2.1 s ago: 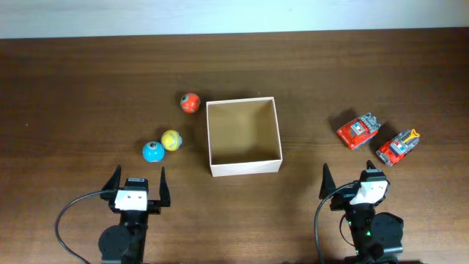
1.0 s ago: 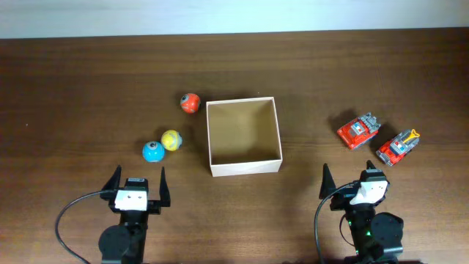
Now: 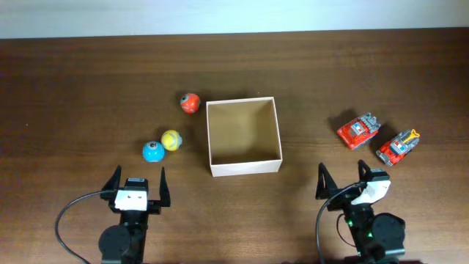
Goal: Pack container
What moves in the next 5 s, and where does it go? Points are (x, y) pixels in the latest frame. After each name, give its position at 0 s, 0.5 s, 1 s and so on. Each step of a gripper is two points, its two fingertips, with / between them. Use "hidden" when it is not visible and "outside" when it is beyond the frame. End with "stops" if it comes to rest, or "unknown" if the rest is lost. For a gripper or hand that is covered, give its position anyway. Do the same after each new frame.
red toy fire truck with grey back: (358, 131) (358, 131) (358, 131) (358, 131) (358, 131) (358, 131) (358, 131) (358, 131) (357, 131) (353, 130) (346, 129)
robot's right gripper: (322, 164)/(356, 161) (349, 145)/(392, 153) (323, 104)/(360, 112) (339, 107)/(362, 135) (350, 113)/(368, 143) (357, 112)/(377, 140) (349, 121)/(371, 145) (346, 123)/(367, 145) (349, 126)/(365, 139) (337, 129)/(360, 135) (330, 131)/(354, 134)

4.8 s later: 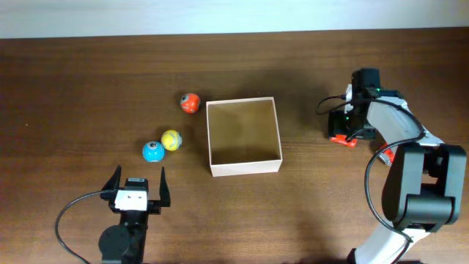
red toy fire truck with grey back: (347, 129) (346, 128) (346, 125) (344, 105) (304, 96) (241, 103) (228, 107) (229, 115) (229, 126) (224, 123) (224, 122)
robot's right gripper: (331, 132)/(355, 134) (330, 130)/(353, 136) (332, 127)/(350, 132) (335, 112)/(354, 114) (291, 93)/(305, 92) (225, 113)/(239, 106) (220, 114)/(240, 110) (220, 118)/(241, 115) (218, 135)/(238, 132) (212, 128)/(232, 125) (212, 126)/(234, 123)

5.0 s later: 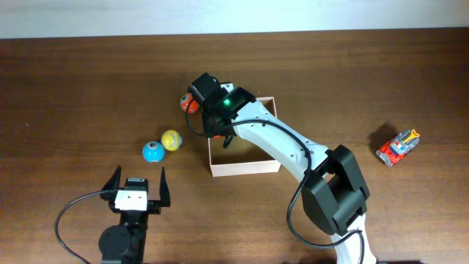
robot's right gripper: (212, 126)/(234, 123) (211, 126)/(236, 122) (213, 124)/(237, 121) (244, 100)/(266, 99) (344, 89)/(372, 103) (396, 107)/(418, 129) (388, 129)/(410, 157) (388, 128)/(410, 156) (390, 131)/(412, 158) (390, 136)/(407, 156) (394, 139)/(405, 150)

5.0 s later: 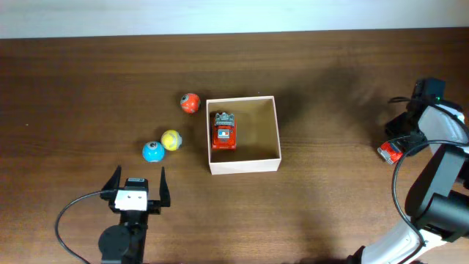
red toy truck with yellow crane: (399, 145) (391, 140) (360, 99) (290, 88) (255, 110) (254, 118) (258, 120) (258, 122) (257, 124) (251, 128) (251, 131)
robot's right gripper: (394, 139)/(405, 150) (384, 132)/(395, 142) (354, 89)/(361, 96) (283, 87)/(289, 87) (242, 110)/(254, 109) (246, 115)/(261, 114) (250, 114)/(265, 113) (247, 119)/(262, 118) (248, 120)/(263, 119) (244, 118)/(267, 118) (242, 118)/(269, 117)

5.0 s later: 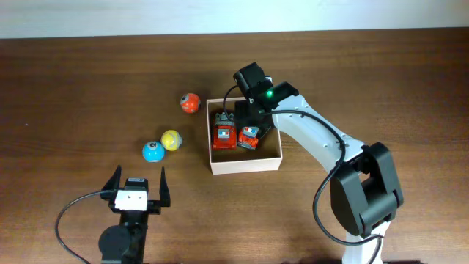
robot's right gripper: (242, 118)/(269, 117) (239, 114)/(266, 112) (234, 115)/(260, 111) (231, 114)/(257, 111) (227, 119)/(252, 115) (232, 115)/(256, 111) (237, 117)/(261, 110) (240, 103)/(255, 98) (247, 120)/(247, 120) (241, 117)/(241, 117) (239, 117)/(239, 117)

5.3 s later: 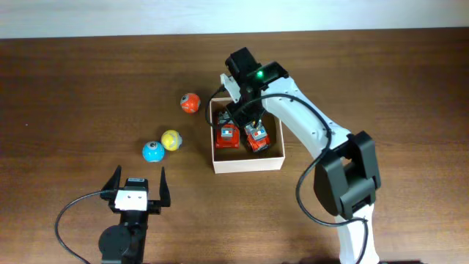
robot's right gripper: (239, 119)/(239, 119) (241, 119)/(241, 119) (250, 114)/(250, 114) (248, 120)/(248, 120) (245, 127)/(245, 127) (249, 127)/(249, 127) (250, 125)/(250, 125) (255, 79)/(258, 77) (354, 58)/(368, 59) (387, 57)/(427, 70) (311, 60)/(346, 60)

